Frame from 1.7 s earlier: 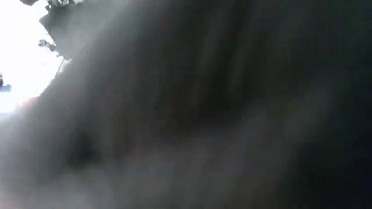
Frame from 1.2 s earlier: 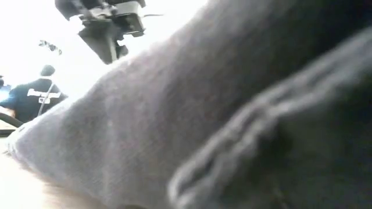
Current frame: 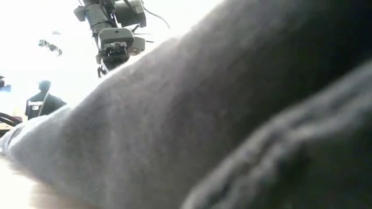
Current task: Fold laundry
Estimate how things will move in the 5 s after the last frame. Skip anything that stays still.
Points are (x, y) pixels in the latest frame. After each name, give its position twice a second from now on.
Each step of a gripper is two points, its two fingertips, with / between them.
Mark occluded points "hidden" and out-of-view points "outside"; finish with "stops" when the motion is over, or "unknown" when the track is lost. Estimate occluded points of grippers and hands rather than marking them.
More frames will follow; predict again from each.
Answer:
grey trousers: (221, 119) (221, 127) (219, 134) (218, 137) (219, 139) (221, 139) (230, 135) (219, 137) stops
robot's left gripper: (124, 95)/(125, 92) (155, 81)/(157, 77) (165, 75)/(166, 70) (175, 57)/(174, 51) (154, 84)/(154, 83) (141, 103)/(142, 101) (111, 130)/(112, 128) (45, 136)/(43, 134) (62, 65)/(54, 60) (34, 88)/outside (24, 113)/outside
robot's right gripper: (213, 131)/(215, 132) (188, 93)/(188, 93) (183, 65)/(183, 66) (193, 85)/(195, 87) (226, 111)/(230, 112) (299, 141)/(302, 140) (256, 114)/(258, 114) (259, 116)/(260, 116) (250, 50)/(250, 55) outside outside

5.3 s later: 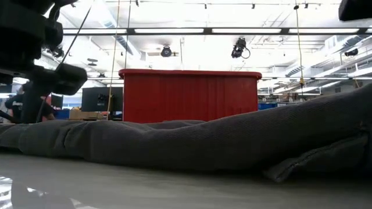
grey trousers: (218, 138) (234, 122) (251, 106) (267, 90) (269, 106) (270, 121) (266, 132) (239, 133) (224, 134) stops
robot's left gripper: (18, 125)/outside outside (78, 10)/(77, 10) (180, 34)/(180, 34) (214, 98)/(214, 98) (197, 111)/(199, 116) (172, 129)/(169, 128) (98, 129)/(92, 122) (140, 84)/(129, 79) (166, 117)/(157, 116) (157, 125)/(157, 125)
robot's right gripper: outside outside outside outside outside outside (351, 122)/outside (335, 95)/(349, 111) (293, 49)/(300, 64) (333, 81)/(339, 86) (366, 111)/outside

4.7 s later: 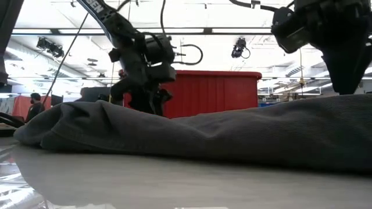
grey trousers: (224, 134) (224, 131) (226, 130) (230, 128) (230, 128) (231, 128) (232, 128) (233, 128) (237, 124) (243, 119) (253, 115)
robot's left gripper: (163, 127)/(157, 127) (156, 114)/(156, 114) (165, 91)/(165, 91) (161, 95)/(161, 95) (162, 94)/(162, 94) (162, 94)/(162, 94) (164, 94)/(164, 94) (164, 94)/(164, 94) (164, 95)/(164, 95) (162, 91)/(162, 91) (172, 73)/(172, 73)
robot's right gripper: (341, 92)/(348, 98) outside outside outside (371, 132)/outside outside (362, 106)/(367, 110) (369, 134)/outside outside (346, 80)/(346, 80) (320, 55)/(320, 55)

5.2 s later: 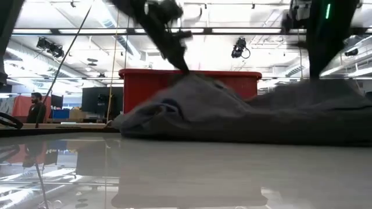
grey trousers: (259, 113) (267, 127) (267, 127) (265, 126) (262, 125) (252, 122) (229, 115) (206, 109) (192, 105) stops
robot's left gripper: (190, 78)/(190, 78) (192, 117)/(192, 118) (190, 81)/(194, 80) (166, 130)/(165, 128) (148, 90)/(145, 85) (137, 120)/(138, 116) (129, 98)/(132, 92) (136, 108)/(149, 101) (140, 141)/(159, 133) (158, 140)/(167, 135) (171, 134)/(172, 134)
robot's right gripper: (315, 80)/(315, 80) (333, 125)/(338, 122) (307, 100)/(315, 96) (323, 132)/(331, 134) (252, 67)/(258, 75) (249, 133)/(251, 134) (244, 86)/(249, 90) (245, 105)/(265, 117) (238, 104)/(260, 120) (233, 131)/(254, 144) (237, 137)/(239, 138)

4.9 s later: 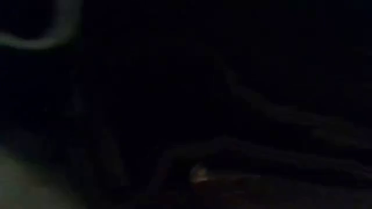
grey trousers: (192, 105) (202, 97) (202, 81) (196, 63) (195, 62) (194, 61) (198, 66) (212, 89) (209, 111) (208, 120) (208, 123)
robot's left gripper: (169, 136)/(170, 136) (180, 79)/(180, 79) outside outside outside outside outside (184, 32)/(184, 30) (185, 100)/(186, 99) (185, 112)/(186, 112) (168, 124)/(172, 123)
robot's right gripper: (237, 137)/(242, 141) (229, 92)/(230, 93) (236, 9)/(236, 10) (236, 5)/(237, 6) outside (220, 2)/(221, 2) (252, 27)/(252, 28) (276, 69)/(277, 70) (249, 108)/(252, 109) (233, 84)/(246, 95) (231, 125)/(239, 129)

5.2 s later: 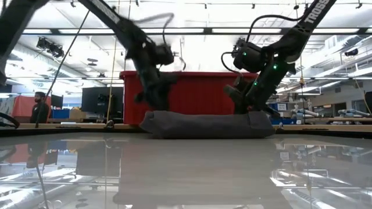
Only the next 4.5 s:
grey trousers: (208, 125) (181, 123) (118, 122) (73, 123) stops
robot's left gripper: (163, 114)/(169, 111) (177, 107)/(182, 101) (116, 141)/(124, 136) (96, 109)/(104, 104) (145, 44)/(151, 37) (166, 75)/(171, 71) (159, 83)/(163, 78) (159, 84)/(164, 79) (148, 98)/(153, 96) (148, 107)/(149, 107)
robot's right gripper: (232, 128)/(239, 131) (225, 124)/(233, 131) (220, 73)/(226, 82) (235, 57)/(239, 67) (225, 51)/(230, 60) (208, 41)/(212, 45) (220, 87)/(224, 88) (221, 84)/(225, 86) (217, 73)/(221, 75) (218, 73)/(222, 75)

